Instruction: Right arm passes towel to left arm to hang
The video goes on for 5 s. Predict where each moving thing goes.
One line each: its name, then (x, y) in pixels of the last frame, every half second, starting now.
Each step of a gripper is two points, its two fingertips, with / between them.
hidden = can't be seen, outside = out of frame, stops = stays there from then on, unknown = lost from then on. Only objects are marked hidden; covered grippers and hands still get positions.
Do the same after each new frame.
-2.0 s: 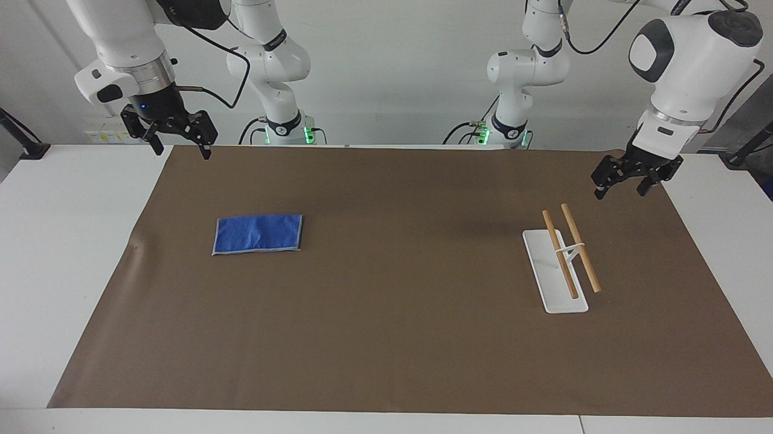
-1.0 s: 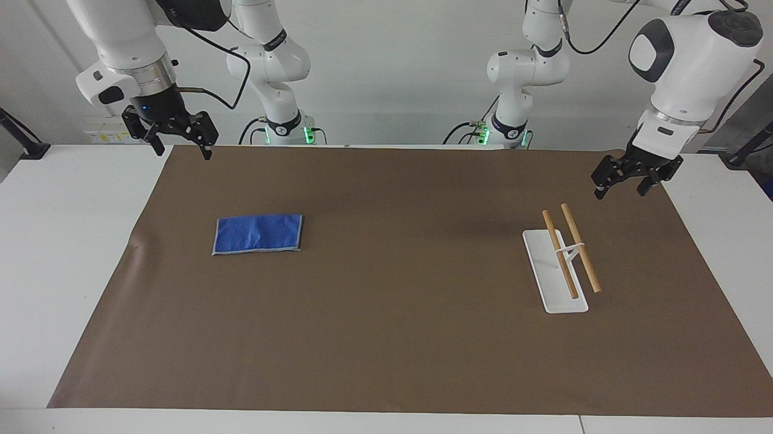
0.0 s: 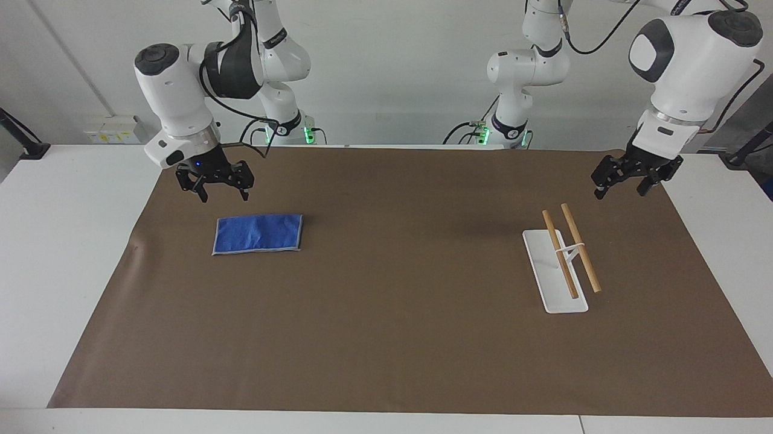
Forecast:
blue towel: (257, 234) (257, 234) (257, 234) (257, 234) (257, 234) (265, 248) (272, 254) (290, 258) (332, 256) (390, 247) (426, 233)
robot's left gripper: (600, 196)/(640, 192) (600, 196)/(640, 192) (600, 196)/(640, 192) (600, 196)/(640, 192) (600, 196)/(640, 192) (600, 196)/(640, 192) (600, 196)/(640, 192) (599, 194)/(639, 191) (571, 193)/(606, 188) (519, 205)/(536, 192) (478, 212)/(483, 198)
robot's right gripper: (207, 199)/(244, 198) (224, 230)/(258, 226) (232, 234)/(263, 230) (237, 233)/(264, 230) (250, 234)/(253, 233) (249, 238)/(250, 238) (262, 241)/(264, 241) (282, 245)/(283, 245) (325, 245)/(326, 245) (379, 237)/(379, 237) (412, 223)/(412, 224)

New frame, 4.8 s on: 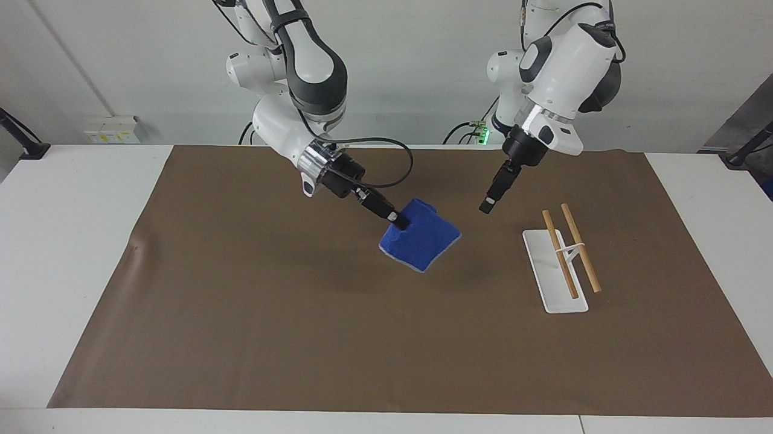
blue towel: (420, 236) (436, 227) (441, 224) (439, 225) (437, 227) (449, 238) (508, 256) (555, 263) (584, 265) (577, 261) (568, 260)
robot's left gripper: (485, 211)/(493, 197) (459, 219)/(461, 206) (455, 233)/(455, 220) (454, 235)/(455, 228) (454, 233)/(454, 233) (469, 241)/(469, 241) (521, 257)/(521, 257) (583, 267)/(583, 267) (621, 264)/(621, 263) (607, 250)/(607, 250) (596, 246)/(596, 245)
robot's right gripper: (406, 226)/(406, 227) (423, 218)/(423, 218) (429, 215)/(429, 215) (425, 218)/(425, 218) (425, 219)/(425, 219) (418, 223)/(417, 225) (377, 242)/(386, 243) (326, 261)/(351, 259) (276, 265)/(311, 262) (237, 243)/(275, 242) (193, 198)/(232, 200)

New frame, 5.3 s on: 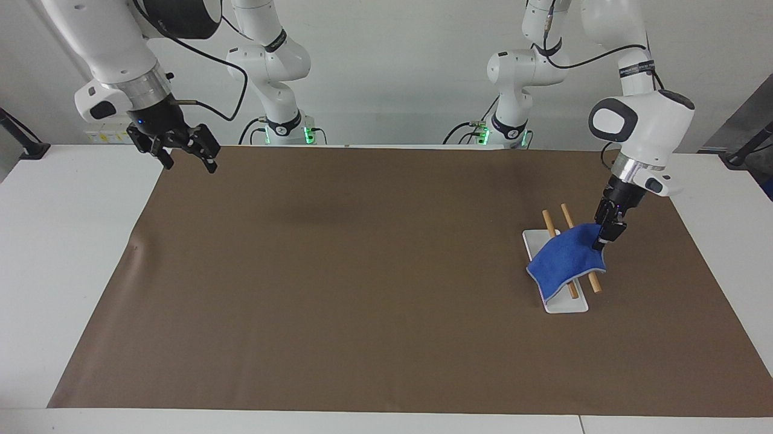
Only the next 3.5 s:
robot's left gripper: (598, 249)/(595, 241) (608, 249)/(602, 232) (637, 228)/(640, 209) (639, 189)/(658, 174) (615, 173)/(653, 168) (620, 174)/(663, 168) (620, 173)/(664, 166) (607, 172)/(652, 168)
robot's right gripper: (171, 166)/(211, 169) (161, 152)/(204, 155) (164, 152)/(206, 156) stops

